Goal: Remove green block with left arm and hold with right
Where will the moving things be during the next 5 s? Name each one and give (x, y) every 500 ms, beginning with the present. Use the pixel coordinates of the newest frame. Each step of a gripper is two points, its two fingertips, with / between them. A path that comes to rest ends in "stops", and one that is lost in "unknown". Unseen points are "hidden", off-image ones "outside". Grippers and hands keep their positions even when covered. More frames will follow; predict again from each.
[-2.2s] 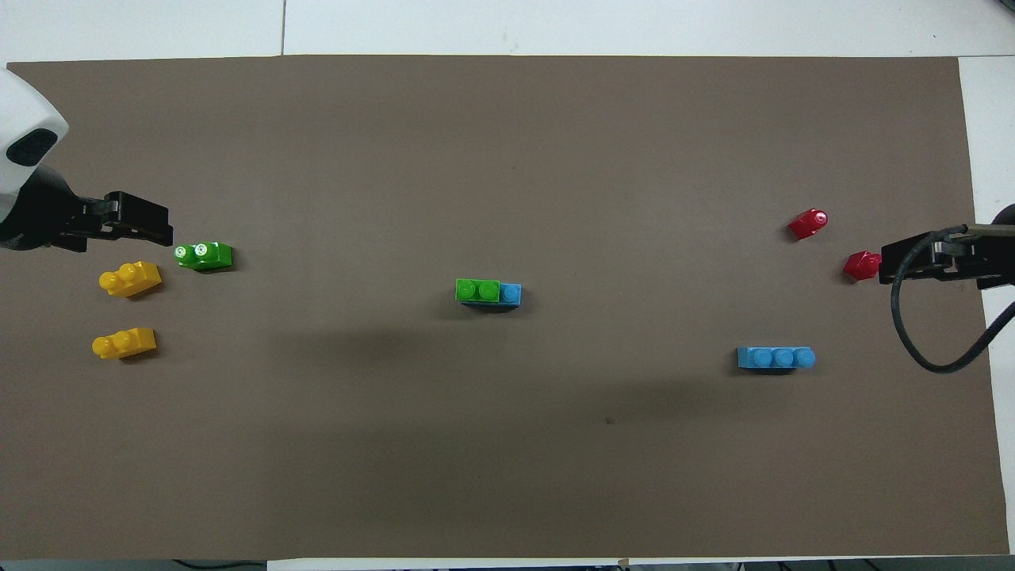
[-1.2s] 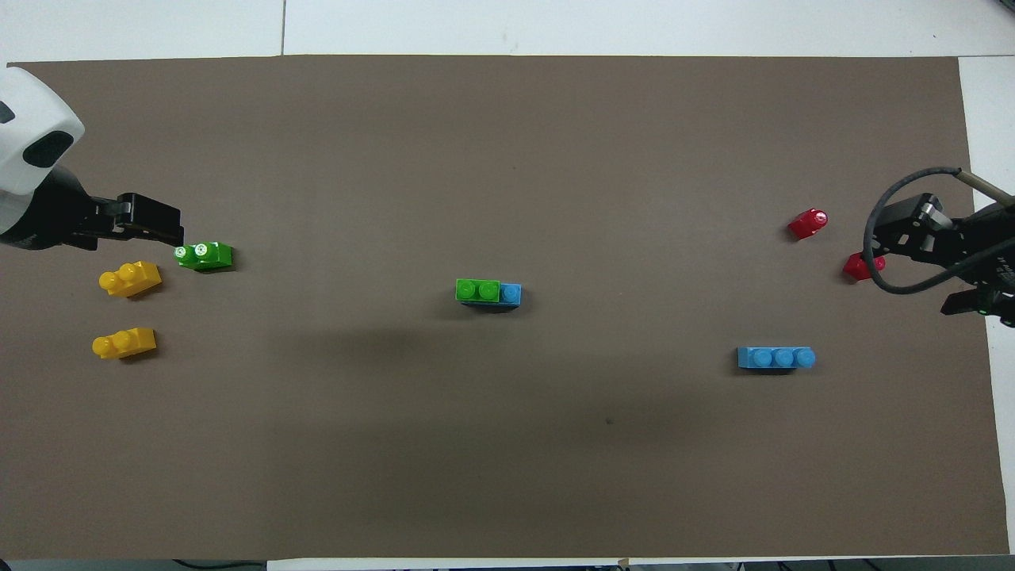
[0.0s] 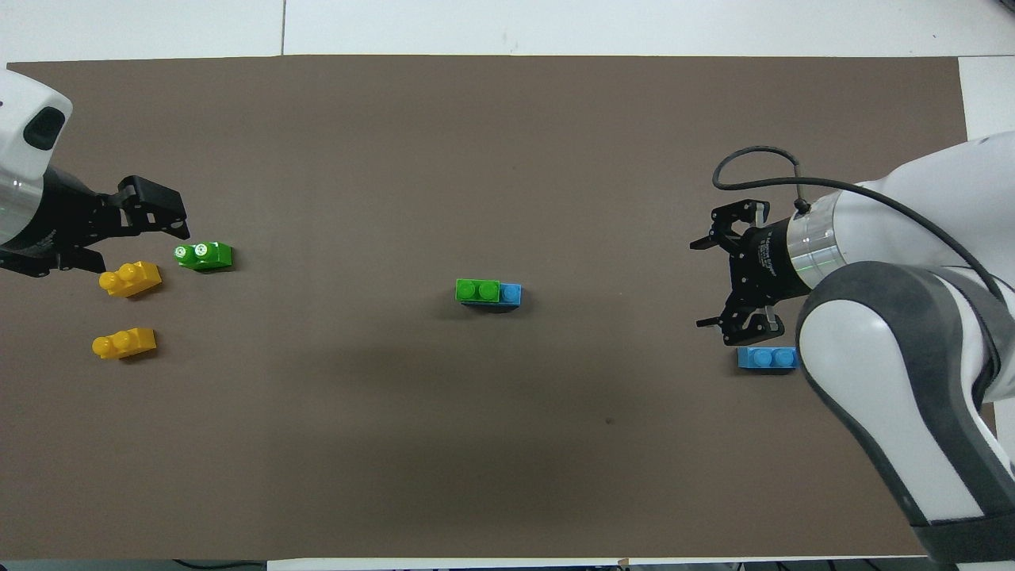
robot's left gripper: (180, 231)/(101, 263) (212, 224)/(143, 275) (285, 225)/(238, 290) (349, 233)/(334, 302) (411, 243)/(417, 306) (453, 265)/(458, 326) (461, 264)/(468, 323) (464, 260)/(472, 318) (463, 264)/(471, 321) (466, 267)/(473, 324) (474, 272)/(480, 329)
robot's right gripper: (702, 319)/(695, 249) (640, 330)/(631, 265) (593, 332)/(587, 270) (561, 332)/(557, 272) (545, 331)/(544, 274) (532, 325)/(532, 269) (520, 321)/(520, 265) (512, 320)/(512, 266) (510, 316)/(510, 274) (507, 304)/(507, 284) (507, 304)/(508, 284)

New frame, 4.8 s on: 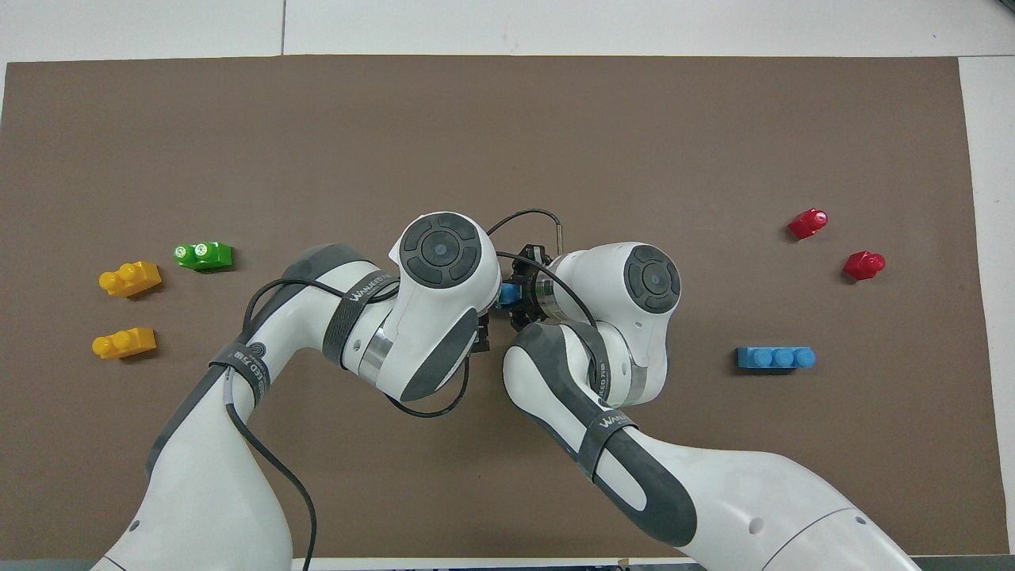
green block: hidden hidden hidden (444, 295) (374, 304) (254, 320) (202, 331) (197, 334) (198, 336) stops
long blue block: (490, 295) (490, 295) (490, 295) (491, 292) (550, 250) (662, 249) (741, 265) (752, 272) (743, 273) (735, 274) (734, 274)
robot's left gripper: (473, 272)/(479, 329) (475, 277)/(480, 324) (474, 281)/(477, 303) (446, 283)/(445, 306) (374, 287)/(363, 311) (261, 302)/(238, 317) (207, 322)/(182, 327) (204, 332)/(182, 335) (207, 331)/(185, 333) (213, 334)/(192, 337) (215, 336)/(194, 339)
robot's right gripper: (507, 304)/(507, 284) (507, 304)/(508, 284) (507, 304)/(507, 284) (508, 304)/(508, 283) (561, 264)/(561, 243) (692, 257)/(688, 235) (755, 278)/(750, 257) (771, 280)/(768, 260) (758, 280)/(755, 260) (747, 283)/(744, 263) (750, 288)/(744, 251)

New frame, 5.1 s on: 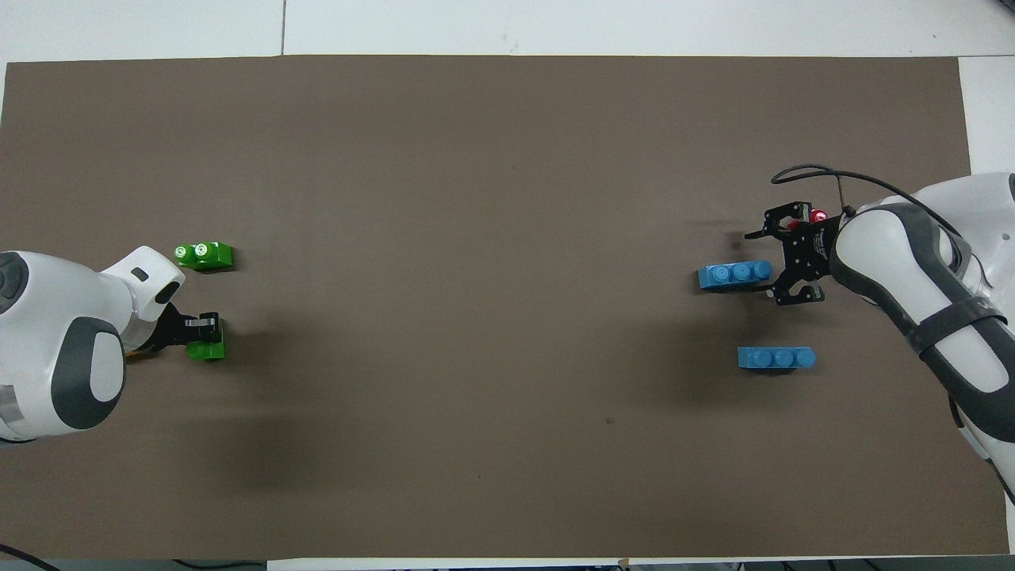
robot's left gripper: (215, 336)/(194, 339) (226, 334)/(182, 341) (207, 303)/(148, 313) (185, 282)/(120, 291) (177, 269)/(105, 275) (174, 272)/(100, 278) (172, 279)/(96, 284) (152, 268)/(71, 273) (147, 257)/(65, 261) (134, 255)/(49, 259) (114, 258)/(27, 264)
robot's right gripper: (753, 286)/(747, 240) (768, 271)/(762, 214) (799, 249)/(788, 184) (868, 244)/(819, 190) (942, 253)/(866, 232) (963, 251)/(881, 246) (974, 252)/(890, 248) (982, 251)/(896, 248) stops

